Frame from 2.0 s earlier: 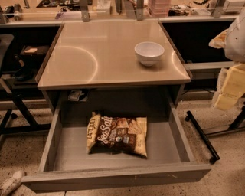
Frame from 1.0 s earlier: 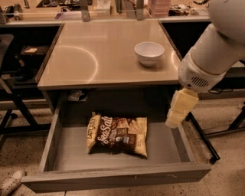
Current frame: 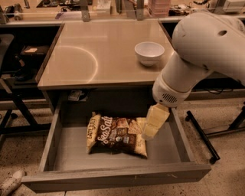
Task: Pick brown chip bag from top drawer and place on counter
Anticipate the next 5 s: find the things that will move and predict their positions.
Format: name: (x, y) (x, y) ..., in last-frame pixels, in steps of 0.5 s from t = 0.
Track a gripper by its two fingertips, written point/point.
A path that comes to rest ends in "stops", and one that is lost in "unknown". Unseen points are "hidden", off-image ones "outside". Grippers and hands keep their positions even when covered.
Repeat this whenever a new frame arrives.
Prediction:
robot gripper: (147, 137)/(159, 86) (129, 145)/(142, 98) (120, 149)/(132, 105) (119, 152)/(130, 112) (118, 154)/(128, 117) (117, 154)/(127, 119) (116, 154)/(126, 121) (117, 150)/(125, 125) (118, 147)/(124, 130) (118, 144)/(123, 133) (119, 139)/(122, 134)

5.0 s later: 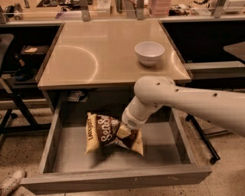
brown chip bag: (114, 133) (113, 121) (109, 108) (102, 96) (95, 83) (87, 70) (78, 57) (76, 52) (77, 51) (80, 52) (83, 54)
robot gripper: (119, 139)/(122, 134) (120, 127)/(122, 122) (116, 114)/(119, 110) (111, 102)/(114, 97) (103, 88)/(106, 84) (95, 75)/(97, 71) (86, 61)/(88, 57) (83, 57)/(86, 53) (85, 56)/(87, 52) (87, 57)/(89, 54) (89, 59)/(91, 55)

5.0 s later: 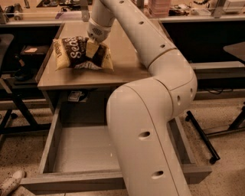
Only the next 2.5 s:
robot gripper: (89, 59)/(91, 55) (89, 59)/(91, 55) (89, 60)/(91, 55) (87, 64)/(94, 47) (86, 66)/(96, 39) (81, 52)/(91, 22)

